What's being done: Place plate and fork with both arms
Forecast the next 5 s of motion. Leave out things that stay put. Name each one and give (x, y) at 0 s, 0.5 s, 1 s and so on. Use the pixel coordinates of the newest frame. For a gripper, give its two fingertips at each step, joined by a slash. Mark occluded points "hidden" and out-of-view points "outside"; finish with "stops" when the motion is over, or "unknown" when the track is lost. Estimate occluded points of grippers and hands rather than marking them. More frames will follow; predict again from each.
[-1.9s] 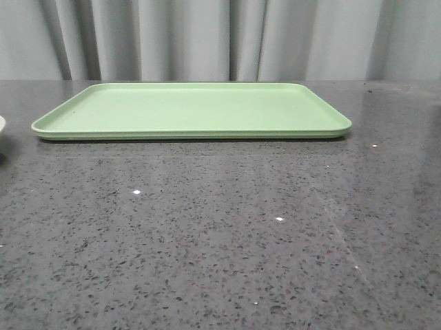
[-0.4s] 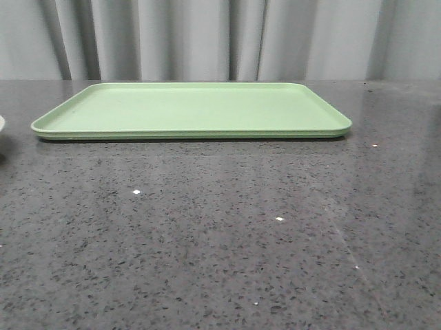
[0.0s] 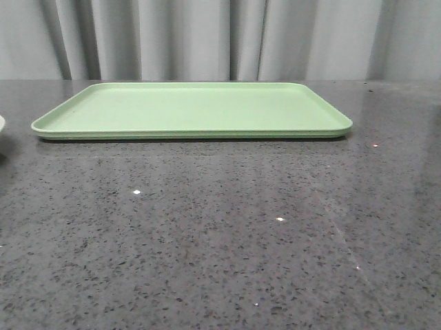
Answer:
pale pink plate: (0, 126) (0, 126) (0, 126) (0, 126) (0, 126) (0, 125) (0, 115) (41, 93) (144, 53) (212, 67) (223, 84)
yellow fork: hidden hidden hidden hidden hidden hidden hidden hidden (194, 47) (235, 71) (244, 89)
light blue spoon: hidden hidden hidden hidden hidden hidden hidden hidden (165, 43) (209, 66) (221, 84)
robot's left gripper: outside outside outside outside outside outside outside outside (66, 27)/(68, 26) (153, 55)/(155, 54) (155, 71)/(156, 70)

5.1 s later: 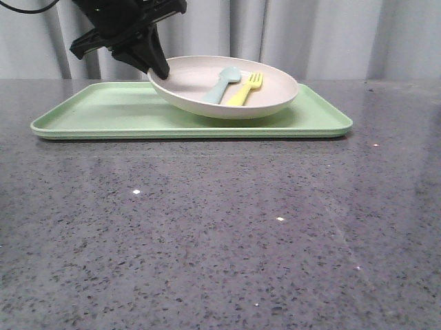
pale pink plate: (223, 87) (225, 104) stops
yellow fork: (244, 91) (247, 105) (247, 105) (247, 105) (247, 105) (247, 105) (247, 105) (248, 104) (253, 101) (262, 89) (293, 61)
light blue spoon: (221, 87) (225, 102) stops
robot's left gripper: (155, 72)/(156, 71) (149, 76)/(163, 70) (123, 39)/(140, 33) outside outside outside stops
robot's right gripper: outside outside outside outside outside (244, 43)/(282, 51) (226, 85)/(263, 91) (233, 99)/(269, 102) (241, 104)/(260, 105) (248, 86)/(254, 86) (283, 64)/(289, 64)

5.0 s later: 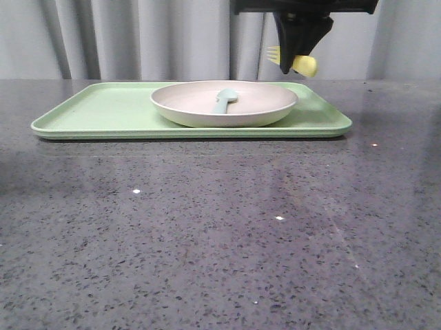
yellow fork: (293, 61) (366, 51) (320, 94) (301, 116) stops
robot's right gripper: (283, 64)/(289, 64) (352, 54)/(359, 55) (310, 92)/(316, 94) (300, 95)/(323, 102) (314, 80)/(341, 86) (403, 7)/(427, 10) outside outside outside outside outside

